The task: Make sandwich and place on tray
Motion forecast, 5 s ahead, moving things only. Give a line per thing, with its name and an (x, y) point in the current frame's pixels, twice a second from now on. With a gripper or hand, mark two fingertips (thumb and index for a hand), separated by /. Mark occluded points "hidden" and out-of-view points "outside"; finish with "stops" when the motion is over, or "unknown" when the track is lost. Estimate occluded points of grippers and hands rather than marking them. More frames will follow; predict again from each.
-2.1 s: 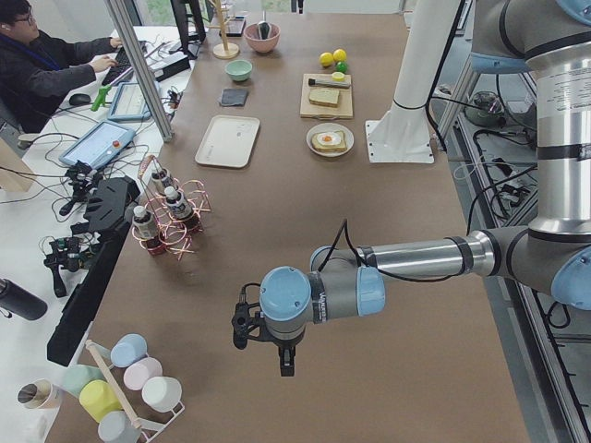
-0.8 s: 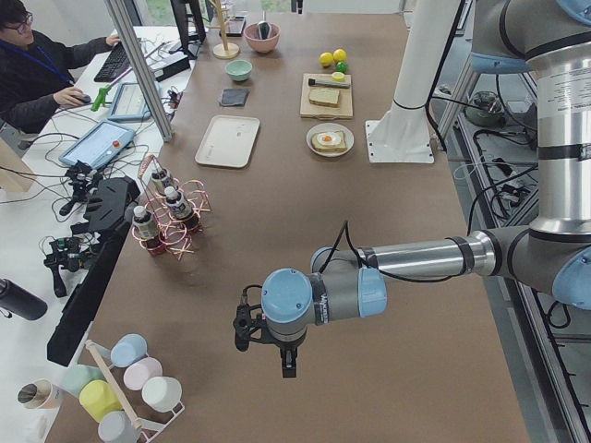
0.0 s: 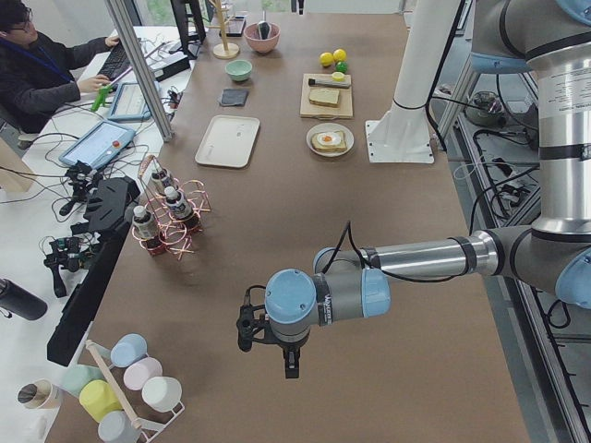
human hand on the left: (103, 79)/(111, 81) (77, 60)/(82, 59) (52, 40)/(53, 37) (29, 28)/(27, 22) (15, 31)/(11, 25) (9, 34)/(4, 26) (13, 35)/(8, 28) (17, 36)/(11, 29) stops
human hand on the right: (114, 44)/(120, 40) (109, 48)/(116, 43) (105, 51)/(113, 47) (102, 54)/(109, 50) (99, 57)/(105, 54) stops
robot's left gripper: (292, 366)/(291, 328) (282, 359)/(284, 321) (260, 349)/(268, 310) (239, 328)/(253, 292) (227, 292)/(245, 264) (235, 257)/(251, 232) (246, 219)/(257, 195) (252, 196)/(261, 173) (254, 187)/(263, 165) stops
robot's right gripper: (301, 15)/(301, 7) (301, 16)/(301, 9) (300, 18)/(299, 12) (299, 18)/(296, 14) (289, 8)/(284, 3) (284, 10)/(280, 5) (279, 25)/(278, 20) (279, 51)/(280, 46) (287, 68)/(291, 62) (295, 79)/(301, 73) (304, 86)/(309, 80)

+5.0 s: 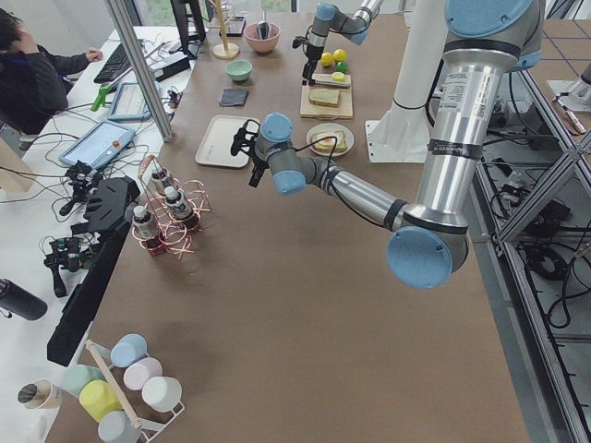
plain bread slice: (324, 97) (324, 97) (324, 97) (324, 97) (324, 97) (320, 95) (314, 92) (312, 95) (320, 108) (327, 121) (332, 127)
robot's right gripper: (303, 85)/(308, 80) (310, 87)/(314, 82) (313, 90)/(316, 85) (315, 92)/(317, 88) (316, 91)/(316, 90) (314, 88)/(314, 88) (306, 78)/(306, 78) (302, 78)/(302, 78) (307, 89)/(307, 89) (319, 108)/(319, 108) (327, 116)/(327, 116)

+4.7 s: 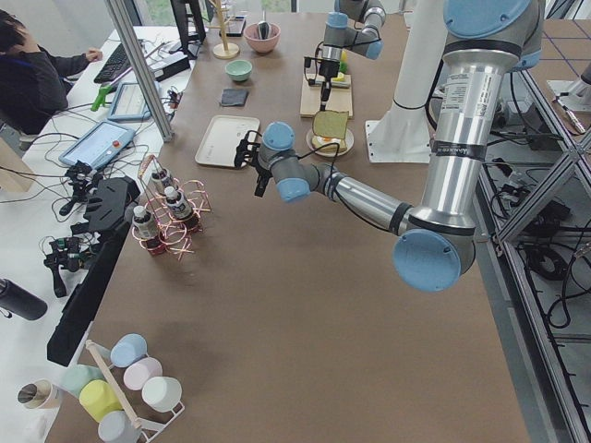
robot's left gripper: (258, 193)/(265, 170) (259, 192)/(265, 170) (259, 192)/(265, 170) (259, 192)/(265, 169) (258, 190)/(265, 168) (259, 190)/(265, 167) (259, 190)/(265, 167) (259, 189)/(265, 166) (262, 188)/(266, 165) (276, 181)/(279, 159) (296, 170)/(298, 150)
robot's right gripper: (322, 112)/(322, 112) (328, 117)/(328, 117) (328, 119)/(328, 119) (324, 122)/(324, 122) (319, 123)/(319, 123) (317, 126)/(317, 126) (316, 126)/(315, 123) (301, 112)/(300, 104) (279, 83)/(278, 73) (279, 44)/(277, 34) (297, 19)/(293, 10)

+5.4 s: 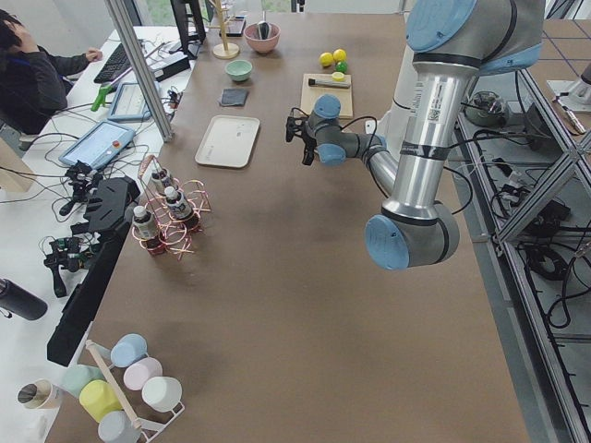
plain bread slice: hidden hidden (330, 135) (330, 135) (330, 135) (330, 135) (330, 134) (327, 132) (321, 127) (315, 122) (285, 121)
round white plate: hidden hidden (330, 139) (330, 139) (330, 139) (330, 139) (330, 139) (327, 137) (322, 132) (316, 127) (286, 126)
bread slice with fried egg: hidden hidden (329, 140) (329, 140) (329, 140) (329, 140) (329, 140) (327, 138) (321, 133) (315, 128) (285, 128)
robot's left gripper: (304, 163)/(306, 143) (321, 169)/(322, 149) (336, 167)/(337, 148) (336, 161)/(337, 147) (331, 159)/(332, 149) (330, 161)/(331, 152) (331, 162)/(331, 155) (331, 158)/(331, 157) (328, 156)/(329, 156) (317, 146)/(317, 146) (293, 137)/(293, 137)

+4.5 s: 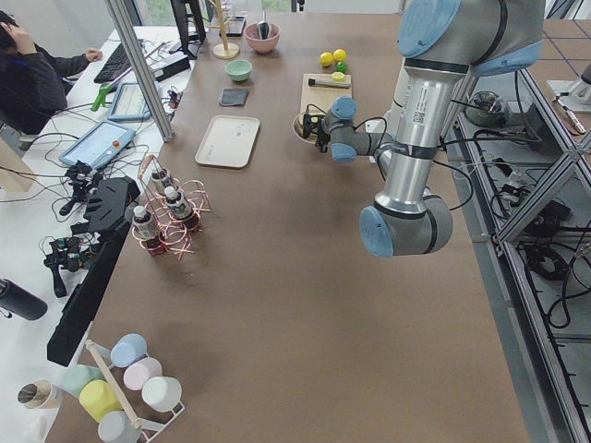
plain bread slice: (315, 122) (285, 121) (254, 120) (235, 124) (224, 130) stops
round white plate: (316, 127) (286, 126) (256, 125) (237, 129) (227, 135) stops
bread slice with fried egg: (315, 128) (285, 128) (255, 127) (236, 130) (225, 137) stops
human hand on the left: (12, 33)/(2, 24) (12, 33)/(2, 24) (12, 33)/(3, 24) (14, 35)/(6, 26) (16, 38)/(12, 31) (13, 36)/(9, 28) (40, 32)/(45, 24) (39, 33)/(43, 25) (23, 37)/(22, 30) (8, 41)/(0, 35) (7, 39)/(0, 34)
robot's left gripper: (317, 146)/(317, 146) (292, 137)/(292, 137) (256, 137)/(256, 137) (233, 139)/(233, 139) (222, 147)/(222, 147) (221, 148)/(221, 147) (220, 151)/(220, 139) (229, 156)/(230, 135) (258, 157)/(259, 135) (269, 204)/(275, 181) (254, 272)/(268, 245)

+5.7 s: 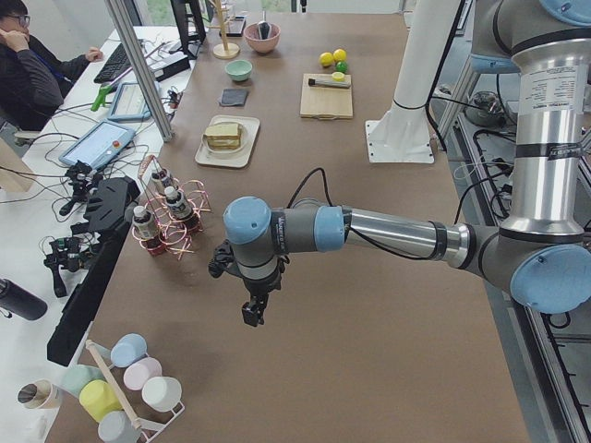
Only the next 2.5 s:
human hand on the left: (7, 37)/(0, 31) (8, 35)/(6, 27) (9, 33)/(12, 23) (10, 30)/(18, 18) (7, 35)/(13, 23) (5, 39)/(8, 28)
robot's left gripper: (260, 321)/(276, 290) (272, 340)/(286, 307) (276, 337)/(288, 304) (279, 340)/(290, 306) stops

